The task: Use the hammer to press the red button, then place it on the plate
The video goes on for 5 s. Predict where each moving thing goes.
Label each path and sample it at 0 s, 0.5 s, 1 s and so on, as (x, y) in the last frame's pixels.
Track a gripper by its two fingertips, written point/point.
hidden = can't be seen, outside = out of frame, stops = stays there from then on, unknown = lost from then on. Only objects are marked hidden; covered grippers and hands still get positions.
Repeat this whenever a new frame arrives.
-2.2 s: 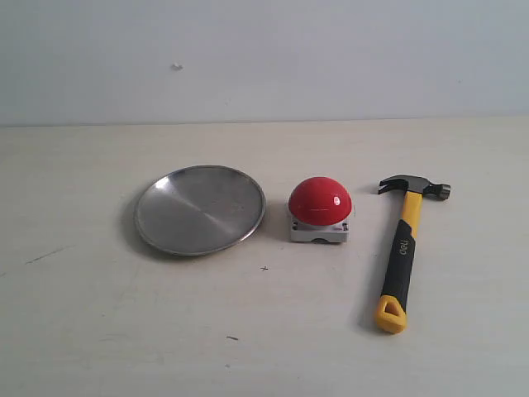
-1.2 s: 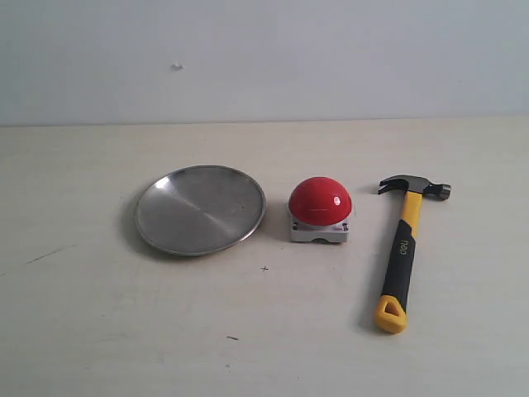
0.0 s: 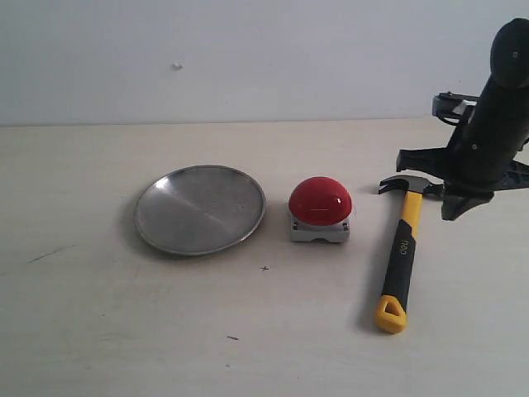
black and yellow claw hammer: (404, 246) (404, 246) (404, 246) (404, 246) (404, 246) (405, 240) (405, 230) (425, 194) (440, 174) (448, 178) (456, 182)
robot's right gripper: (443, 217)/(443, 217) (400, 205)/(422, 211) (404, 203)/(445, 216) (398, 199)/(436, 212) (398, 215)/(436, 226) (403, 215)/(426, 222) (398, 199)/(418, 205) (403, 159)/(423, 164) (423, 100)/(446, 103) (458, 95)/(486, 98) (419, 102)/(444, 107)

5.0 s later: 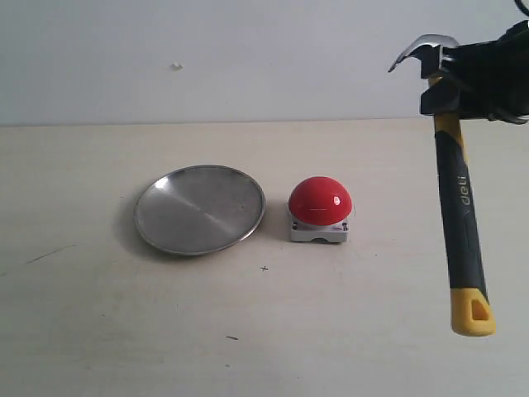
black and yellow claw hammer: (456, 182) (421, 164) (386, 146) (373, 141) (354, 138) (299, 134) (254, 140) (231, 153) (226, 169) (233, 186) (246, 205)
robot's left gripper: outside outside (362, 178)/(404, 191) (385, 171)/(412, 175) (376, 171)/(396, 175) (303, 149)/(320, 149) (246, 157)/(263, 163) (224, 169)/(242, 177) (216, 179)/(234, 187) (243, 197)/(261, 207) (243, 224)/(261, 234)
robot's right gripper: (419, 102)/(444, 107) (349, 68)/(374, 72) (350, 63)/(375, 68) (349, 65)/(374, 70) (345, 77)/(373, 82) (334, 139)/(390, 139) (482, 115)/(482, 115) outside outside outside outside

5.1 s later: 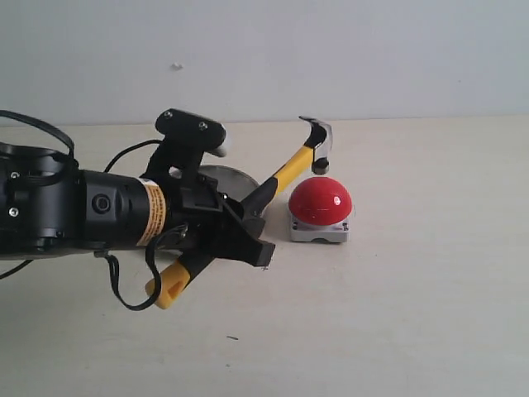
black and yellow claw hammer: (248, 208) (265, 205) (203, 74) (184, 107) (184, 162) (187, 174) (190, 186) (189, 192) (190, 197) (201, 202) (207, 203)
robot's left gripper: (247, 215)/(265, 225) (266, 241)/(284, 249) (192, 54)/(216, 55) (175, 125)/(189, 116) (202, 172)/(210, 160) (205, 189)/(213, 176) (209, 202)/(217, 189) (201, 203)/(210, 190) (202, 206)/(211, 194) (191, 224)/(210, 206) (117, 132)/(118, 131)

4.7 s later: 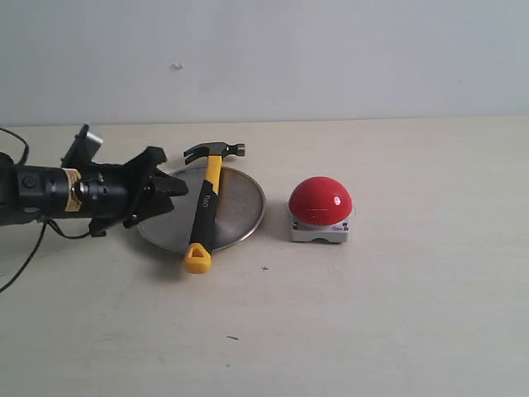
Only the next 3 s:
robot's left gripper: (174, 206)/(190, 188) (33, 124)/(33, 124) outside outside outside stops

